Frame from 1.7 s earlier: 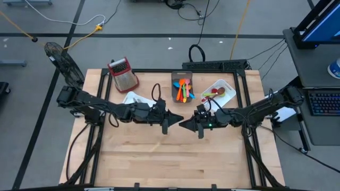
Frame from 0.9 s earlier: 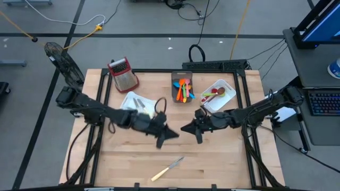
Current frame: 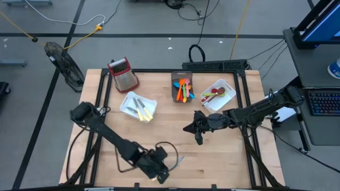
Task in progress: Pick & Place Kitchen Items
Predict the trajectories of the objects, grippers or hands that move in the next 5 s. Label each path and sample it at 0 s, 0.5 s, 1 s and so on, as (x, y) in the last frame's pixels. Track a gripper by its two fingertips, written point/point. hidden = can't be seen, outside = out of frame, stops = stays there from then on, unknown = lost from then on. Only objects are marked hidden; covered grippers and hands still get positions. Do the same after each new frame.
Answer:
knife with pale yellow handle: (167, 169) (167, 169) (167, 169) (167, 169) (167, 169) (167, 168) (169, 156) (168, 146) (168, 145) (169, 146) (170, 143)
robot's left gripper: (168, 169)/(168, 169) (165, 175)/(165, 175) (163, 174)/(167, 178) (162, 171)/(166, 177) (159, 172)/(163, 177) (157, 167)/(159, 169) (159, 164)/(160, 165) (162, 150)/(164, 151) (163, 147)/(163, 147) (170, 150)/(173, 151) (170, 146)/(176, 145)

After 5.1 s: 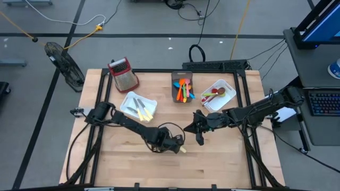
knife with pale yellow handle: (171, 142) (171, 142) (171, 142) (171, 142) (170, 142) (171, 141) (171, 140) (168, 137) (178, 141) (184, 142) (184, 142)
robot's left gripper: (169, 147)/(176, 145) (172, 145)/(178, 143) (169, 144)/(175, 141) (166, 147)/(172, 145) (164, 149)/(167, 148) (164, 149)/(167, 149) (166, 147)/(167, 147) (166, 139)/(166, 139) (157, 128)/(157, 128) (153, 128)/(154, 128) (171, 140)/(171, 140)
robot's right gripper: (184, 129)/(184, 129) (184, 129)/(184, 128) (183, 126)/(183, 126) (183, 126)/(183, 126) (183, 126)/(183, 126) (183, 126)/(183, 126) (183, 124)/(183, 124) (182, 122)/(182, 122) (182, 122)/(183, 122) (184, 127)/(184, 127) (188, 131)/(188, 131)

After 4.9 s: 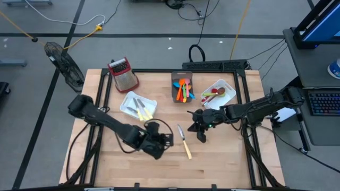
knife with pale yellow handle: (184, 142) (184, 142) (184, 142) (184, 142) (184, 142) (184, 142) (182, 142) (181, 142) (182, 143) (214, 132) (220, 130)
robot's left gripper: (167, 138)/(168, 138) (173, 134)/(173, 134) (163, 124)/(164, 124) (144, 122)/(145, 122) (138, 123)/(138, 124) (137, 126)/(137, 127) stops
robot's right gripper: (188, 130)/(188, 130) (194, 142)/(194, 142) (192, 149)/(192, 146) (186, 152)/(186, 147) (182, 149)/(184, 145) (183, 146)/(187, 144) (186, 145)/(190, 143) (192, 142)/(194, 142) (194, 142)/(195, 142) (223, 130)/(224, 129) (223, 131)/(224, 130)

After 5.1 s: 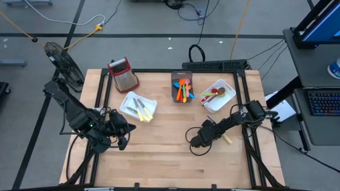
knife with pale yellow handle: (220, 130) (219, 130) (200, 127) (181, 124) (165, 121) (163, 120) (162, 118) (162, 118) (162, 117) (162, 117) (159, 116)
robot's left gripper: (137, 126)/(137, 127) (137, 126)/(137, 127) (138, 128)/(138, 128) (139, 128)/(139, 128) (146, 127)/(146, 128) (157, 126)/(158, 127) (158, 125)/(162, 129) (163, 128)/(166, 133) (167, 126)/(170, 130) (168, 125)/(170, 128) (168, 125)/(169, 126)
robot's right gripper: (222, 131)/(223, 131) (219, 133)/(219, 132) (206, 135)/(207, 134) (179, 128)/(179, 127) (165, 123)/(165, 122) (163, 123)/(163, 122) (162, 120)/(162, 120) stops

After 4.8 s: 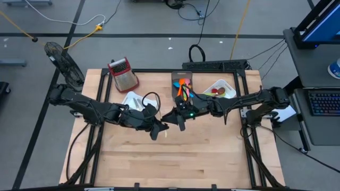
knife with pale yellow handle: (161, 117) (154, 114) (147, 111) (140, 108) (139, 111) (139, 114) (139, 116) (142, 114) (142, 110) (142, 108) (143, 107)
robot's left gripper: (169, 125)/(169, 126) (165, 127)/(166, 128) (151, 124)/(152, 125) (143, 118)/(144, 117) (142, 118)/(144, 117) (146, 117)/(148, 116) (149, 127)/(151, 125) (152, 126)/(154, 124) (152, 121)/(155, 118) (150, 120)/(153, 117) (151, 108)/(154, 105)
robot's right gripper: (162, 120)/(162, 119) (162, 121)/(162, 119) (166, 125)/(167, 121) (176, 138)/(175, 134) (178, 117)/(179, 111) (197, 113)/(197, 107) (207, 113)/(207, 107) (208, 115)/(208, 109) stops

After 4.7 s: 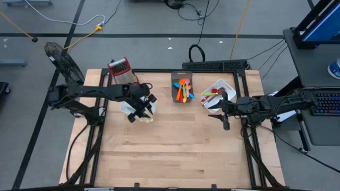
robot's left gripper: (151, 118)/(153, 115) (149, 105)/(151, 103) (141, 99)/(142, 100) (136, 98)/(138, 100) (135, 107)/(135, 109) (127, 104)/(127, 107) (127, 102)/(127, 104) (129, 103)/(129, 106) (133, 111)/(133, 115) stops
robot's right gripper: (209, 115)/(208, 109) (210, 116)/(209, 110) (210, 116)/(210, 110) (209, 115)/(209, 109) (208, 114)/(208, 109) (211, 124)/(209, 118) (210, 122)/(208, 117) (215, 117)/(213, 112) stops

